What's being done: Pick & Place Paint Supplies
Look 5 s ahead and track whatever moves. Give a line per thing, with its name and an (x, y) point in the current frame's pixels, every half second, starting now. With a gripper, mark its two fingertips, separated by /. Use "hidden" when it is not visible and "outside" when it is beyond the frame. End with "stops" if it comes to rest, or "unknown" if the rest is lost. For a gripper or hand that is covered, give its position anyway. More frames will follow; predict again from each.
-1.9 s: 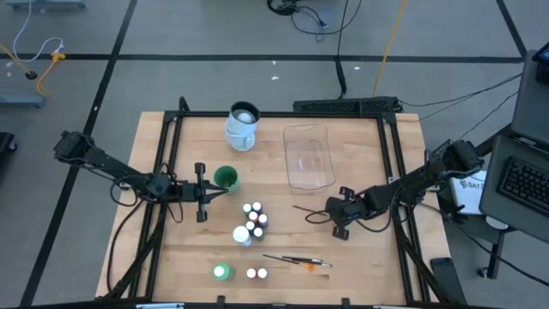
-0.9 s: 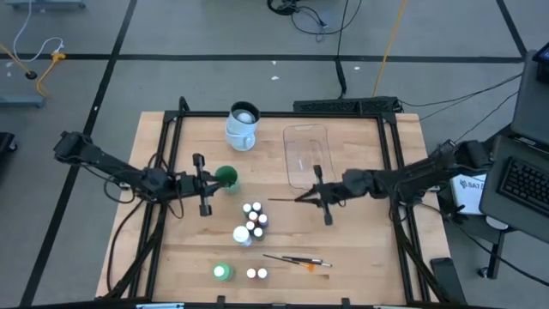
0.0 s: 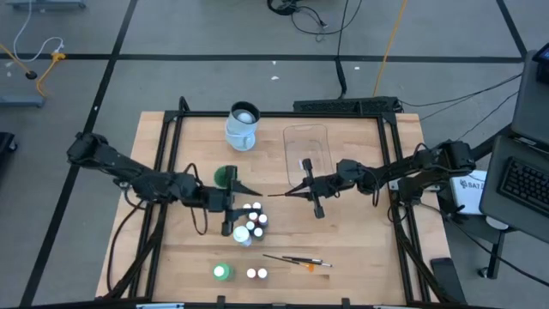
thin black paintbrush: (290, 194) (290, 194) (290, 194) (268, 185) (246, 176) (228, 169) (229, 171) stops
robot's left gripper: (263, 194)/(262, 208) (274, 187)/(273, 200) (274, 194)/(274, 195) (267, 187)/(267, 187) (240, 165)/(240, 165) (225, 164)/(225, 164) (227, 164)/(227, 164) (230, 167)/(230, 167) (232, 163)/(233, 168) (230, 195)/(230, 195) (224, 176)/(224, 176)

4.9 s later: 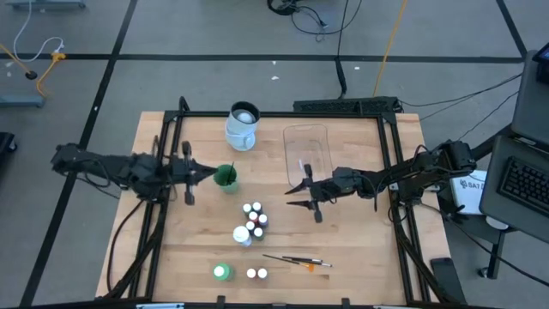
short black paintbrush with pale tip: (303, 259) (303, 259) (303, 259) (303, 259) (303, 259) (303, 259) (303, 259) (303, 259) hidden (311, 203) (312, 195)
black paintbrush with white tip: (311, 262) (311, 262) (311, 262) (311, 262) (311, 262) (311, 262) (311, 262) (311, 262) hidden (314, 257) (293, 241)
robot's left gripper: (220, 171)/(220, 171) (227, 180)/(228, 181) stops
robot's right gripper: (286, 202)/(284, 194) (294, 209)/(293, 201) (309, 247)/(309, 238) (326, 267)/(327, 257) (330, 270)/(332, 261) (327, 265)/(329, 257) (326, 265)/(327, 257) (323, 264)/(325, 256) (326, 262)/(327, 261) (331, 263)/(331, 263) (305, 238)/(305, 238)

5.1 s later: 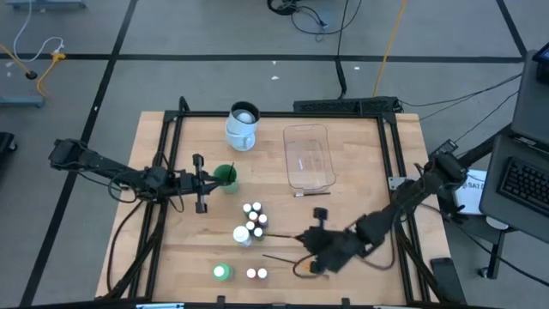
black paintbrush with white tip: (287, 237) (282, 208) (279, 196) (275, 177) stops
orange fan paintbrush: (289, 261) (289, 261) (289, 261) (289, 261) (289, 261) (289, 261) (289, 261) (289, 261) (291, 254) (298, 238) (288, 225)
robot's left gripper: (227, 180)/(227, 180) (227, 179)/(227, 179) (228, 177)/(228, 178) (229, 188)/(229, 188) (226, 200)/(226, 201) stops
robot's right gripper: (295, 237)/(295, 237) (282, 201)/(282, 201) (281, 199)/(281, 199) (285, 213)/(285, 213) (300, 233)/(300, 231) (305, 271)/(306, 258) (309, 275)/(311, 263) (314, 269)/(315, 261) (322, 259)/(322, 258) (322, 245)/(322, 245) (303, 228)/(303, 228)

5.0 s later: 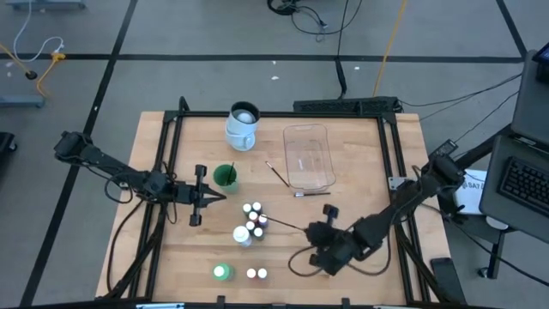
orange fan paintbrush: (288, 225) (267, 208) (274, 200) (274, 198) (274, 197) (274, 197) (266, 195) (240, 182) hidden hidden hidden
robot's left gripper: (226, 198)/(226, 198) (224, 180)/(224, 181) (231, 185)/(231, 189) (251, 196)/(249, 209) (256, 192)/(254, 205) (256, 196)/(256, 197) (255, 195)/(255, 195) (228, 173)/(228, 173) (223, 167)/(223, 167) (232, 167)/(232, 167) (234, 168)/(235, 168)
robot's right gripper: (303, 228)/(303, 228) (271, 206)/(271, 206) (270, 199)/(270, 199) (270, 198)/(270, 198) (270, 195)/(270, 195) (270, 195)/(270, 195) (270, 196)/(270, 193) (280, 208)/(281, 200) (297, 228)/(296, 224) stops

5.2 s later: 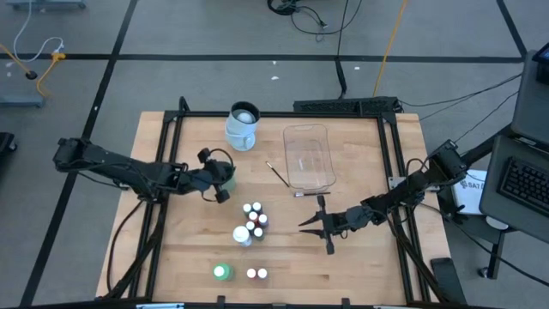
clear plastic container: (309, 158) (309, 158) (309, 158) (309, 158) (308, 157) (307, 151) (306, 146) stops
robot's left gripper: (235, 168)/(236, 169) (231, 164)/(232, 169) (208, 174)/(208, 174) (213, 197)/(213, 197) (212, 200)/(212, 200) stops
robot's right gripper: (298, 231)/(298, 226) (298, 231)/(298, 227) (298, 231)/(298, 227) (297, 231)/(297, 228) (298, 209)/(298, 209) (299, 195)/(299, 195) (297, 188)/(297, 188) (293, 201)/(293, 201) (318, 204)/(319, 202) (325, 203)/(328, 193) (327, 197)/(330, 187)

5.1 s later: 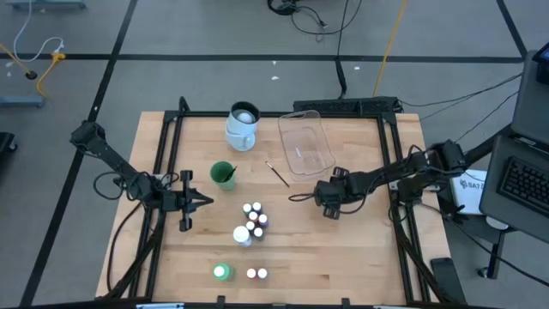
short black paintbrush with pale tip: (312, 194) (312, 194) (313, 196) (313, 197) (311, 199) (305, 200) (295, 197) (286, 195) (276, 194) (265, 204) (255, 215)
robot's left gripper: (213, 201)/(213, 202) (213, 201)/(213, 202) (213, 201)/(213, 202) (213, 201)/(213, 202) (213, 201)/(213, 202) (213, 201)/(213, 202) (213, 201)/(213, 202) (210, 199)/(210, 200) (229, 213)/(229, 215) (243, 213)/(242, 225) (251, 209)/(248, 222)
robot's right gripper: (326, 197)/(329, 187) (324, 202)/(326, 193) (325, 215)/(326, 208) (317, 210)/(320, 204) (320, 210)/(323, 205) (323, 209)/(323, 209) (312, 210)/(312, 210) (302, 187)/(302, 187) (286, 187)/(286, 187) (275, 200)/(275, 200) (261, 213)/(261, 213)

